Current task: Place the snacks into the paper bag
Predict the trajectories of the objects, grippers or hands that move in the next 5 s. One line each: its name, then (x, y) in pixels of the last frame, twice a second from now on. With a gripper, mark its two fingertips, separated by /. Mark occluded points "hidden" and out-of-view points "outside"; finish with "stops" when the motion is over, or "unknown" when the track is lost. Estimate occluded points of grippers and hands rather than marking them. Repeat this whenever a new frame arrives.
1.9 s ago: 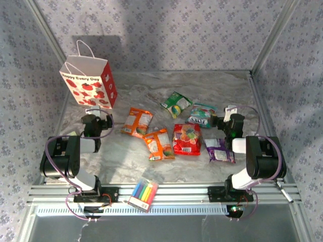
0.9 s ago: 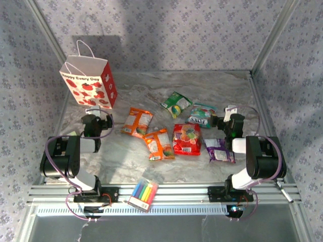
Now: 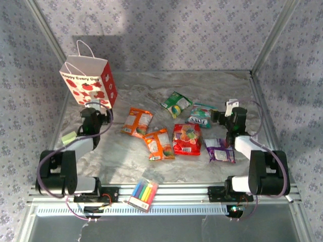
red and white paper bag: (90, 82) (90, 82) (90, 82) (90, 82) (90, 82) (90, 82) (90, 82) (90, 82) (92, 87) (91, 96) (90, 98)
robot's left gripper: (90, 111)/(108, 109) (82, 90)/(103, 90) (68, 85)/(88, 81) (69, 80)/(89, 74) (73, 74)/(87, 69) (69, 73)/(83, 67) (76, 71)/(87, 67) (82, 69)/(83, 69) (86, 73)/(86, 73) (89, 83)/(89, 83) (86, 87)/(91, 87)
robot's right gripper: (215, 110)/(233, 110) (208, 97)/(227, 95) (191, 92)/(210, 87) (176, 99)/(193, 92) (165, 102)/(181, 92) (161, 101)/(177, 90) (161, 104)/(176, 92) (161, 104)/(176, 92) (163, 103)/(179, 92) (165, 104)/(181, 92) (166, 104)/(181, 92)

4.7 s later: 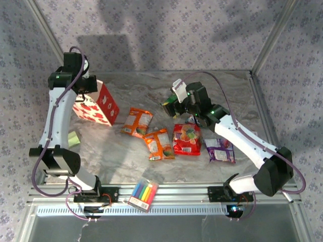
red and white paper bag: (89, 99) (91, 98) (93, 97) (93, 97) (93, 97) (93, 97) (93, 97) (92, 98) (91, 99) (94, 99) (98, 98)
robot's left gripper: (90, 87)/(90, 87) (83, 87)/(91, 86) (78, 82)/(87, 80) (97, 77)/(107, 76) (104, 81)/(113, 81) (108, 86)/(112, 86) (110, 87)/(110, 87) (107, 93)/(107, 93) (111, 95)/(111, 96) (111, 94)/(112, 94) (110, 92)/(111, 93)
robot's right gripper: (166, 104)/(181, 92) (166, 104)/(181, 92) (166, 104)/(182, 92) (170, 107)/(186, 95) (174, 106)/(190, 95) (174, 106)/(190, 95) (176, 106)/(192, 96) (176, 106)/(193, 96) stops

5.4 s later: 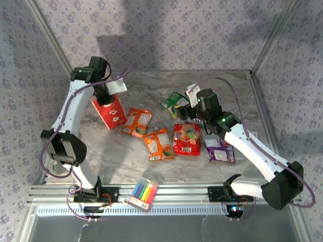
robot's left gripper: (109, 99)/(110, 101) (102, 94)/(103, 96) (103, 96)/(105, 100) (100, 88)/(108, 97) (76, 91)/(92, 90) (73, 99)/(87, 93) (73, 94)/(85, 88) (79, 88)/(86, 85) (81, 89)/(85, 87) (82, 90)/(84, 90) (82, 90)/(83, 90)

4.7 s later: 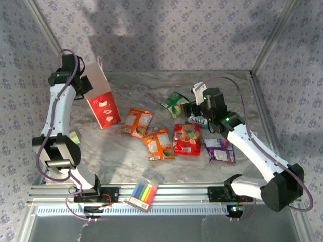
red and white paper bag: (98, 95) (100, 95) (102, 95) (103, 95) (103, 96) (103, 96) (103, 96) (103, 95) stops
robot's left gripper: (82, 90)/(82, 90) (86, 89)/(86, 89) (90, 88)/(90, 88) (93, 91)/(93, 91) (88, 90)/(93, 91) (81, 89)/(91, 89) (83, 93)/(91, 91) (89, 92)/(90, 92) (90, 86)/(91, 87) (91, 89)/(94, 89) (83, 90)/(92, 90)
robot's right gripper: (184, 104)/(202, 96) (184, 104)/(202, 96) (184, 104)/(202, 96) (183, 104)/(202, 97) (182, 105)/(200, 98) (180, 105)/(198, 98) (180, 106)/(198, 98) (180, 106)/(198, 98) (180, 106)/(198, 99) (176, 107)/(194, 99) (161, 115)/(178, 107)

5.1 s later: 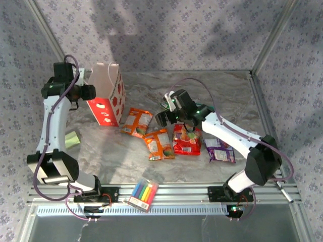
orange snack packet: (137, 123) (137, 123) (137, 123) (137, 122) (136, 122) (136, 122) (136, 121) (139, 116) (141, 111) (143, 101) (144, 83)
robot's left gripper: (83, 94)/(92, 93) (80, 96)/(90, 95) (78, 95)/(89, 94) (77, 95)/(88, 93) (78, 96)/(89, 94) (78, 96)/(89, 94) (78, 96)/(88, 94) (79, 95)/(90, 93) (73, 81)/(84, 78) (71, 77)/(82, 74) (70, 76)/(81, 73)
robot's right gripper: (159, 118)/(175, 110) (147, 129)/(162, 120) (139, 124)/(154, 119) (139, 125)/(155, 123) (135, 124)/(150, 123) (135, 126)/(149, 125) (140, 125)/(142, 125) (144, 123)/(144, 123) (146, 116)/(146, 116) (146, 107)/(146, 107) (148, 89)/(148, 88)

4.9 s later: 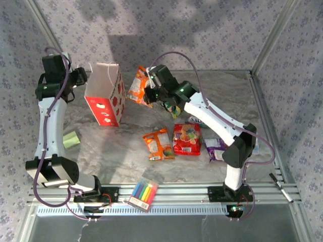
red and white paper bag: (105, 94) (105, 94) (105, 94) (105, 95) (104, 95) (104, 96) (104, 96) (104, 97) (104, 97) (105, 99) (105, 100)
orange snack packet: (144, 87) (143, 67) (128, 46) (117, 46) (107, 47) (96, 47) (95, 55) (97, 62) (101, 68) (100, 76) hidden
robot's left gripper: (70, 77)/(81, 73) (73, 76)/(83, 73) (76, 75)/(81, 73) (79, 79)/(79, 79) (78, 80)/(78, 79) (82, 83)/(82, 83) (81, 83)/(82, 82) (80, 83)/(80, 82) (78, 83)/(78, 83) stops
robot's right gripper: (147, 92)/(148, 92) (148, 75)/(149, 75) (135, 56)/(135, 56) (119, 51)/(120, 51) (110, 47)/(111, 47) (102, 57)/(102, 57) (98, 64)/(99, 64) (102, 68)/(103, 68) (106, 74)/(106, 74) (105, 84)/(108, 82) (105, 80)/(112, 76)

